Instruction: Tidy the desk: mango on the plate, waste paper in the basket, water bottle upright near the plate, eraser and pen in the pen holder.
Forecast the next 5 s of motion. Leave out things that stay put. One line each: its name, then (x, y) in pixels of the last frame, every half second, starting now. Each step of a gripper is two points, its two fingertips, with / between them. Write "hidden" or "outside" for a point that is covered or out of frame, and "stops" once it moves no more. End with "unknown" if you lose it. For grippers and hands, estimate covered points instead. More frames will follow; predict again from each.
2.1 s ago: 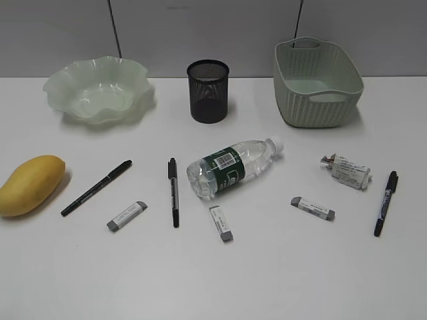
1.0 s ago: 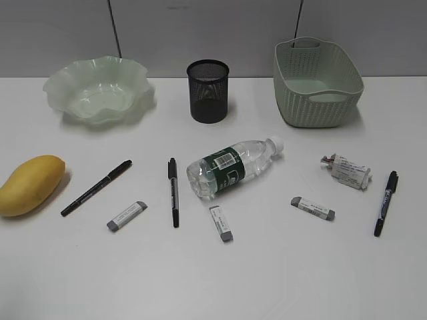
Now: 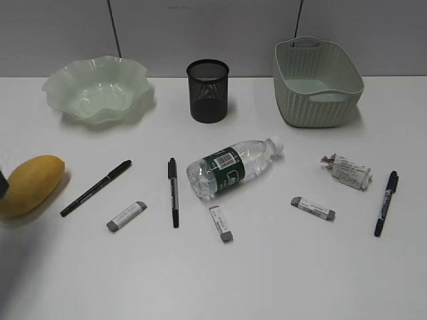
yellow mango: (31, 186) (30, 179) (29, 172) (31, 141) (51, 39) (82, 68) (97, 78) (109, 86) stops
robot's left gripper: outside outside/(27, 193) (5, 189)/(37, 197) (7, 160)/(39, 164) (35, 39)/(66, 34) (81, 87)/(107, 81) (87, 81)/(116, 80) (85, 68)/(114, 68) (59, 81)/(89, 81) (11, 99)/(43, 100) outside

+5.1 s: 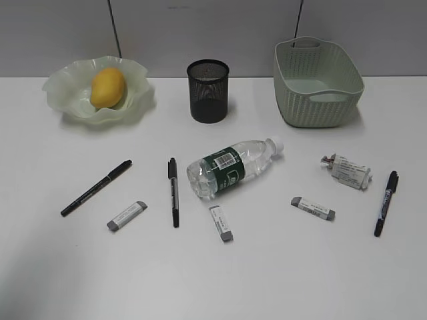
crumpled waste paper: (348, 171) (348, 171) (348, 171) (348, 171) (348, 171) (348, 171) (348, 172) (351, 173) (346, 91) (331, 48) (316, 75)
robot's right gripper: outside outside outside outside (415, 108)/outside (352, 159)/(384, 145) (339, 175)/(366, 160) (345, 171)/(349, 169) (338, 94)/(342, 93) (325, 11)/(329, 10) (300, 55)/(328, 48)

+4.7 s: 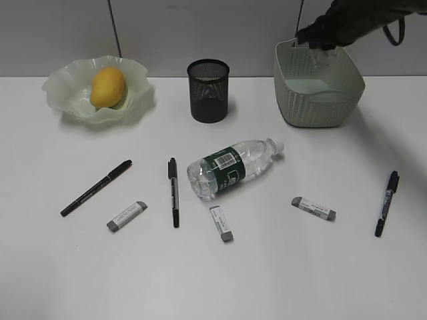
crumpled waste paper: (323, 55) (310, 92) (308, 96) stops
robot's left gripper: outside outside outside outside outside outside outside outside (97, 83)/(126, 98) (195, 102)/(219, 122) (233, 119)/(256, 141)
robot's right gripper: (313, 42)/(320, 40) (300, 52)/(331, 45) (345, 65)/(381, 62) (398, 46)/outside outside outside stops

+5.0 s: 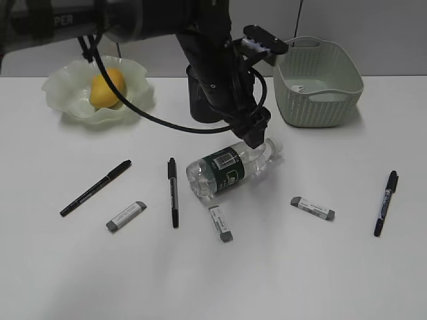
clear water bottle with green label: (233, 167) (233, 167) (233, 167) (232, 157) (214, 116) (125, 81) (38, 50) (4, 55) (13, 72) (44, 110) (48, 107)
robot's left gripper: (233, 119)/(256, 141) (235, 135)/(257, 157) (234, 150)/(255, 171) (236, 148)/(253, 165) (234, 99)/(256, 113) (173, 35)/(198, 42) (36, 23)/(68, 26) outside/(7, 23) outside/(15, 38) (26, 104)/(56, 99) (34, 97)/(62, 92)

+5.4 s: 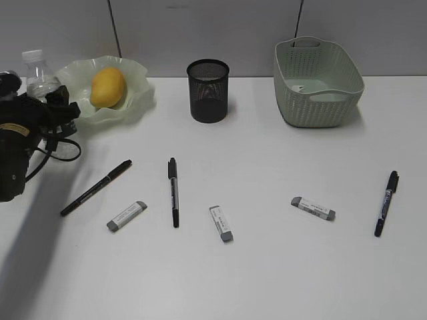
clear water bottle with green label: (51, 105) (53, 105) (52, 106) (51, 108) (51, 109) (53, 110) (53, 111) (52, 113) (53, 116) stops
robot's left gripper: (36, 96)/(64, 91) (38, 95)/(67, 91) (40, 95)/(68, 91) (38, 95)/(66, 91) (36, 100)/(64, 97) (38, 101)/(67, 98) (37, 103)/(67, 100) (35, 108)/(66, 106) (40, 126)/(73, 124) (42, 139)/(77, 138) (17, 132)/(56, 130)

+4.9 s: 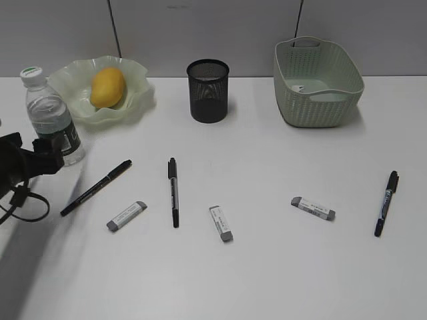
robot's left gripper: (23, 140)/(61, 139) (3, 143)/(44, 142) outside outside outside stops
robot's right gripper: outside outside outside outside outside outside outside (374, 162)/(410, 167) (388, 174)/(422, 182) (380, 181)/(407, 189) (382, 183)/(402, 189)

